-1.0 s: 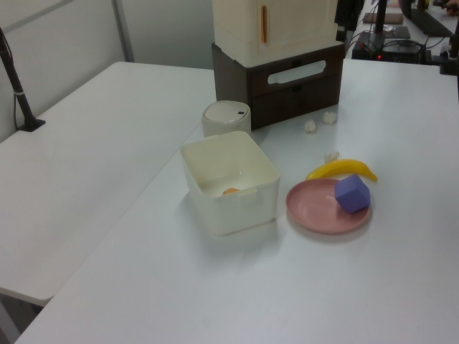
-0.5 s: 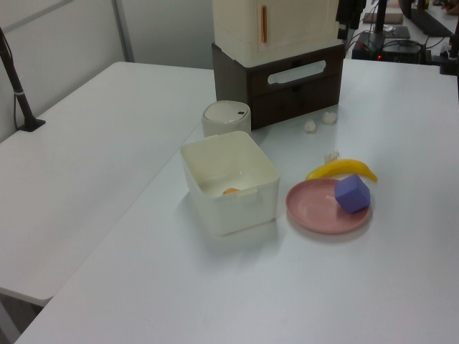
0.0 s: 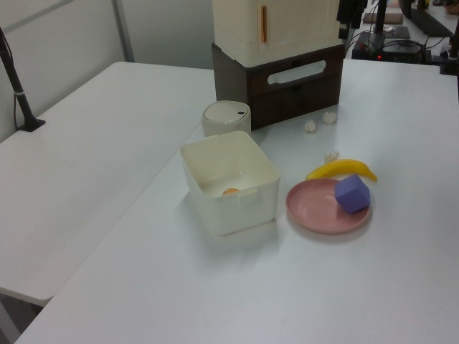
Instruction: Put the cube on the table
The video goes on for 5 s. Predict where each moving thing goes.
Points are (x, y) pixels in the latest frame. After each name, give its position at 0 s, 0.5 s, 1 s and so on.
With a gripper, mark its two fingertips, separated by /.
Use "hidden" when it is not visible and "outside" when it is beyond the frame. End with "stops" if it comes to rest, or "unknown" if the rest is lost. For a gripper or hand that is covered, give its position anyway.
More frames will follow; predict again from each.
purple cube: (352, 193) (352, 193) (352, 193) (352, 193) (352, 193) (352, 194) (351, 194) (352, 195) (348, 190) (338, 186) (327, 171)
gripper: (355, 28)/(343, 38) (356, 36)/(342, 47) (365, 62)/(355, 76) (370, 91)/(366, 107) (376, 123)/(379, 142) (360, 157)/(357, 180) (363, 179)/(360, 204) (360, 176)/(357, 202) (357, 174)/(354, 193) (350, 179)/(348, 188) (340, 164)/(337, 171)

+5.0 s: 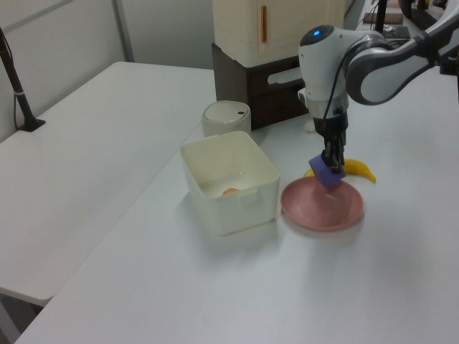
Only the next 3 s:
purple cube: (327, 171) (321, 144) (312, 131) (309, 135) stops
gripper: (340, 164)/(337, 171) (334, 139)/(330, 145) (326, 128)/(316, 133) (332, 117)/(307, 129) (331, 99)/(305, 110) (358, 57)/(334, 69) (392, 7)/(369, 15)

